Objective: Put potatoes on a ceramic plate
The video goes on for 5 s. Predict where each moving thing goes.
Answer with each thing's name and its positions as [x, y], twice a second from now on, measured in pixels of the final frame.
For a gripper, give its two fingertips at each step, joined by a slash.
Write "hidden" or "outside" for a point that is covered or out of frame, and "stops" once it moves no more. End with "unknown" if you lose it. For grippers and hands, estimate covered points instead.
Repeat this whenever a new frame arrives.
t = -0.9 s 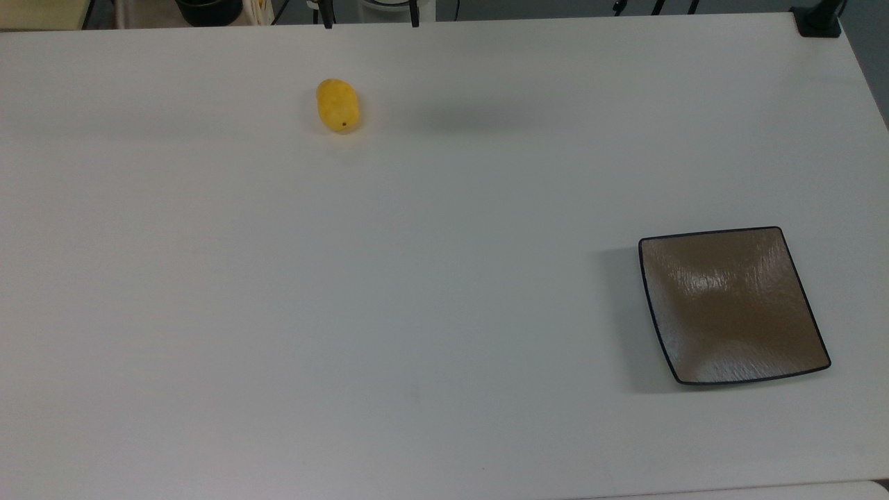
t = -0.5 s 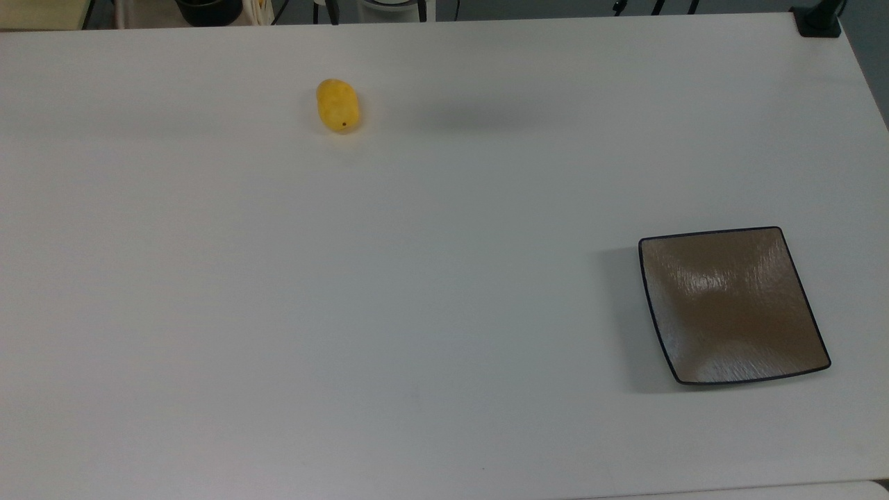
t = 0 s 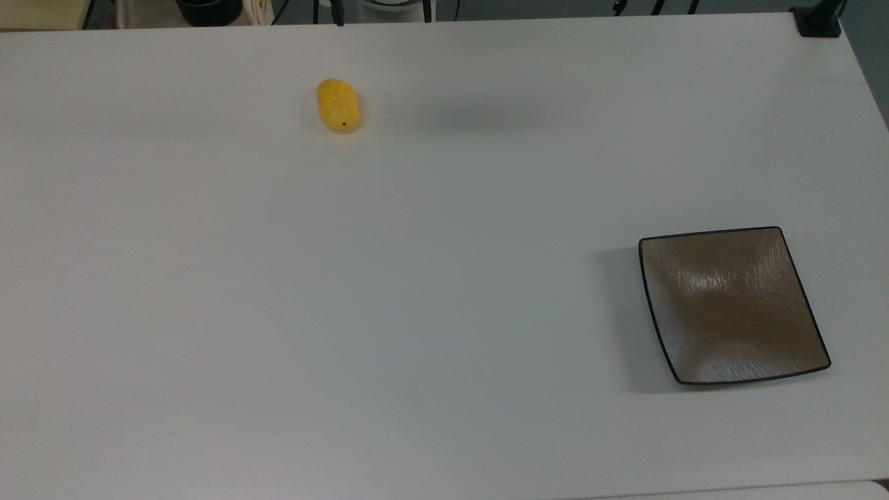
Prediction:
yellow potato: [339, 106] [339, 106] [339, 106] [339, 106] [339, 106] [339, 106] [339, 106] [337, 106] [337, 99] [349, 74] [411, 91]
gripper: [345, 19]/[424, 16] [361, 31]/[436, 19] [362, 12]/outside [339, 42]/[403, 26] [316, 82]/[376, 71] [319, 105]/[374, 95] [314, 113]/[367, 103] [312, 121]/[359, 113] [312, 119]/[349, 113] [315, 94]/[357, 89] [385, 102]/[433, 95]

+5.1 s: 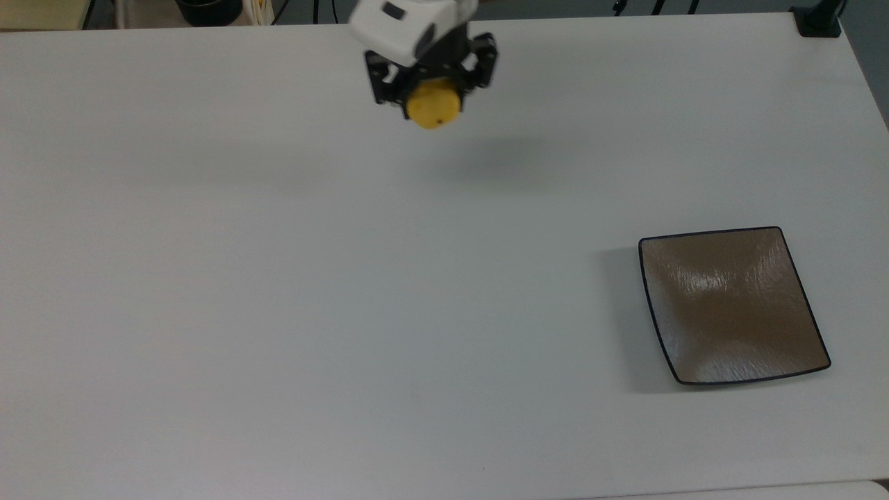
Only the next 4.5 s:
yellow potato: [433, 100] [605, 177] [689, 223] [707, 255] [709, 274] [719, 286] [713, 294] stops
gripper: [409, 114]/[457, 107] [574, 195]/[625, 190] [672, 252]/[722, 239] [688, 289]/[734, 275] [676, 296]/[733, 277] [676, 291]/[742, 269] [597, 217]/[668, 205] [481, 44]/[556, 46] outside outside

